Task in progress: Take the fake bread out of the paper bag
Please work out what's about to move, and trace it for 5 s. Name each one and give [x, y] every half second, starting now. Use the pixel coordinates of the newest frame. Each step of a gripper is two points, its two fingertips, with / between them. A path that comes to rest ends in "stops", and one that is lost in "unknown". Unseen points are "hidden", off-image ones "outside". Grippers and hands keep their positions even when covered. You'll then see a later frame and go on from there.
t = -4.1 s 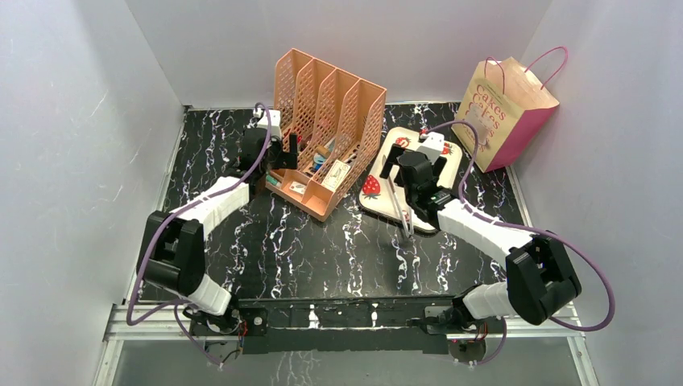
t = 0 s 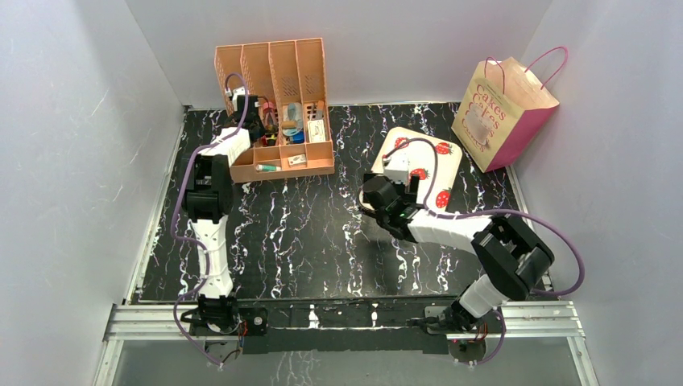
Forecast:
peach desk organizer: [275, 112] [276, 112] [276, 111] [278, 111] [289, 109] [309, 108] [326, 108] [331, 107] stops
strawberry print tray: [413, 179] [413, 179] [413, 179] [423, 193] [407, 203] [380, 218] [356, 229] [348, 224] stops
metal tongs: [400, 198] [400, 198] [400, 198] [406, 206] [391, 215] [361, 230] [334, 238] [319, 220] [318, 214] stops
robot's left gripper: [252, 132]/[254, 131] [254, 131]/[255, 131] [258, 130]/[258, 130] [260, 130]/[261, 130] [276, 128]/[276, 128] [303, 125]/[303, 125] [306, 125]/[306, 125] [310, 124]/[310, 124] [312, 123]/[315, 123] [308, 128]/[327, 128] [296, 107]/[319, 106]
robot's right gripper: [374, 186]/[403, 189] [357, 204]/[384, 200] [360, 205]/[368, 204] [360, 208]/[362, 207] [341, 230]/[342, 229] [321, 239]/[322, 238] [296, 228]/[298, 227] [289, 196]/[293, 195] [285, 187]/[295, 185] [290, 185]/[304, 182] [295, 177]/[310, 173]

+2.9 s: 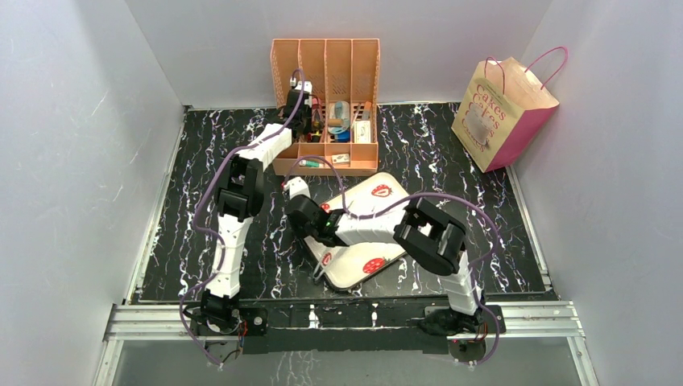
strawberry print tray: [357, 230] [349, 225] [344, 222] stops
metal tongs: [337, 242] [321, 223] [318, 215] stops
robot's left gripper: [306, 125]/[306, 125] [310, 124]/[310, 124] [312, 123]/[318, 123] [307, 127]/[327, 127] [293, 106]/[316, 105] [290, 143]/[314, 145] [288, 181]/[312, 185] [276, 188]/[300, 185] [274, 189]/[298, 185] [278, 193]/[301, 188] [280, 193]/[303, 188]
robot's right gripper: [293, 225]/[296, 223] [289, 193]/[293, 192] [285, 188]/[295, 185] [290, 184]/[304, 180] [299, 176]/[314, 173] [332, 169]/[356, 169] [382, 158]/[406, 167] [439, 86]/[466, 100] [481, 65]/[512, 77] [491, 54]/[523, 62] [477, 68]/[509, 73]

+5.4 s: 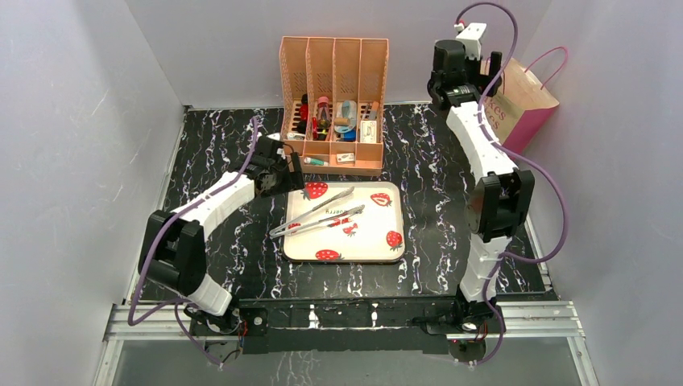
tan and pink paper bag: [505, 114] [505, 114] [505, 114] [505, 114] [506, 114] [508, 113] [481, 114] [461, 115] [418, 131] [312, 175] [253, 195]
orange fake bread loaf: hidden hidden hidden hidden hidden hidden [466, 104] [461, 104] hidden [318, 163] [261, 191]
robot's left gripper: [281, 191]/[303, 186] [279, 187]/[301, 181] [277, 194]/[299, 189] [277, 197]/[298, 192] [277, 201]/[298, 195] [276, 201]/[297, 196] [276, 200]/[297, 194] [279, 192]/[300, 186] [279, 186]/[300, 180] [244, 173]/[265, 157] [188, 188]/[202, 163]
robot's right gripper: [470, 73]/[501, 79] [476, 100]/[503, 107] [493, 92]/[520, 104] [492, 84]/[519, 96] [489, 76]/[515, 85] [495, 75]/[521, 82] [500, 88]/[500, 88] [454, 78]/[454, 78] [441, 68]/[441, 68] [352, 91]/[352, 91] [241, 142]/[241, 142]

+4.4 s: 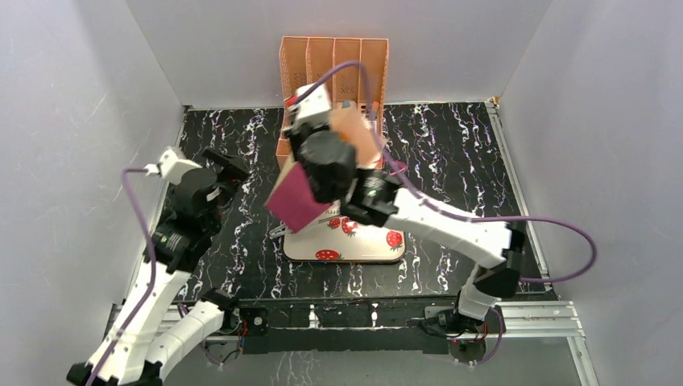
tan and pink paper bag: [326, 171] [257, 194] [249, 192] [244, 189] [244, 188] [242, 185] stops
orange fake bread loaf: [331, 156] [266, 190] [250, 188] [238, 183] [237, 179] stops
robot's left gripper: [221, 179]/[239, 158] [180, 189]/[193, 163] [176, 184]/[193, 160] [185, 177]/[207, 156] [185, 173]/[209, 151] [178, 162]/[207, 139] [193, 119]/[230, 102] [181, 118]/[217, 107] [180, 146]/[215, 134] [194, 161]/[228, 150] [201, 162]/[232, 153]
robot's right gripper: [297, 117]/[297, 117] [226, 149]/[226, 149] [214, 151]/[214, 151] [203, 143]/[221, 134] [210, 143]/[233, 132] [207, 118]/[234, 106] [258, 88]/[290, 84] [302, 94]/[335, 92] [297, 109]/[328, 107] [298, 119]/[328, 117] [318, 162]/[347, 159]

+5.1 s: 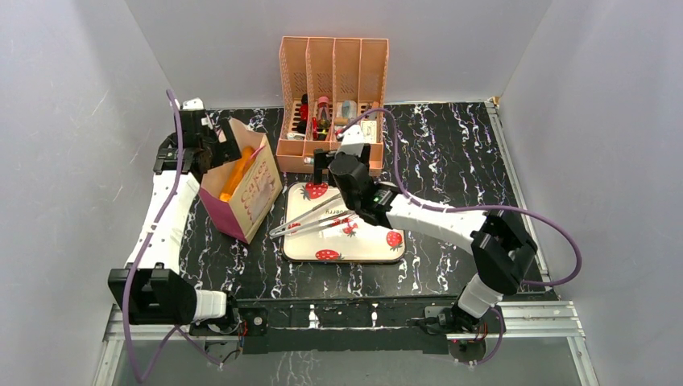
strawberry print tray: [344, 222] [344, 222] [344, 222] [344, 222] [356, 219] [372, 216] [392, 215] [413, 208] [420, 197] stops
metal tongs: [318, 214] [318, 214] [318, 214] [318, 214] [328, 210] [344, 207] [369, 214] [398, 216] [411, 211] stops
tan and pink paper bag: [240, 181] [242, 182] [242, 183] [241, 183] [241, 183] [241, 183] [241, 183] [241, 183] [242, 183] [246, 184] [257, 185]
orange fake bread loaf: [238, 175] [239, 175] [240, 175] [240, 176] [240, 176] [240, 176] [240, 176] [240, 176] [241, 176] [246, 177] [258, 179]
robot's left gripper: [201, 162]/[232, 153] [218, 162]/[231, 157] [226, 164]/[231, 162] [225, 165]/[230, 163] [224, 166]/[228, 164] [224, 166]/[228, 164] [224, 166]/[228, 164] [224, 166]/[228, 164] [226, 166]/[230, 164] [230, 166]/[234, 164] [246, 165]/[250, 164]
robot's right gripper: [318, 161]/[346, 158] [369, 170]/[394, 174] [391, 184]/[415, 190] [393, 203]/[393, 203] [389, 212]/[389, 212] [418, 210]/[418, 210] [430, 189]/[430, 189] [428, 169]/[428, 169] [418, 148]/[418, 148] [405, 119]/[405, 119] [414, 113]/[414, 113]

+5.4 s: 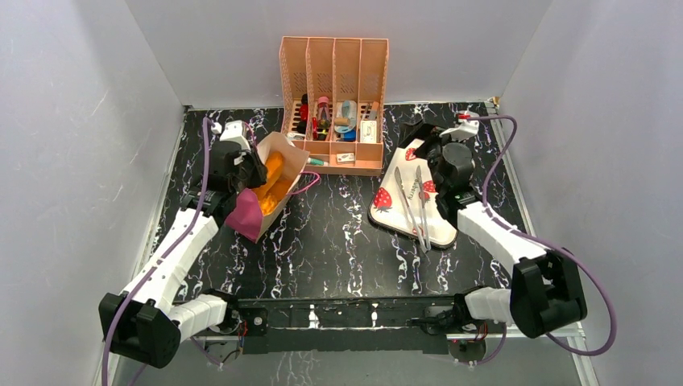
metal tongs: [415, 207] [415, 207] [415, 207] [415, 207] [413, 206] [411, 206] [408, 194] [396, 186] [382, 196] [366, 221] [350, 246]
tan and pink paper bag: [266, 187] [269, 187] [294, 194] [299, 196] [300, 196] [301, 196] [301, 196] [304, 202] [301, 205] [292, 207] [283, 209]
orange fake bread loaf: [269, 181] [274, 183] [294, 185] [299, 186] [299, 187] [299, 187] [299, 188] [301, 193] [302, 195] hidden hidden
robot's left gripper: [262, 170]/[266, 169] [268, 171]/[272, 170] [291, 180]/[294, 180] [295, 183]/[299, 183] [295, 182]/[299, 183] [293, 182]/[297, 182] [291, 183]/[295, 183] [301, 189]/[305, 190] [310, 189]/[314, 190] [308, 187]/[312, 188] [305, 193]/[309, 194]
robot's right gripper: [403, 122]/[429, 129] [407, 133]/[431, 141] [403, 177]/[431, 184] [404, 194]/[433, 199] [403, 200]/[425, 203] [403, 197]/[414, 199] [399, 182]/[409, 184] [381, 178]/[391, 179] [353, 213]/[361, 212] [333, 258]/[342, 256] [330, 261]/[340, 259]

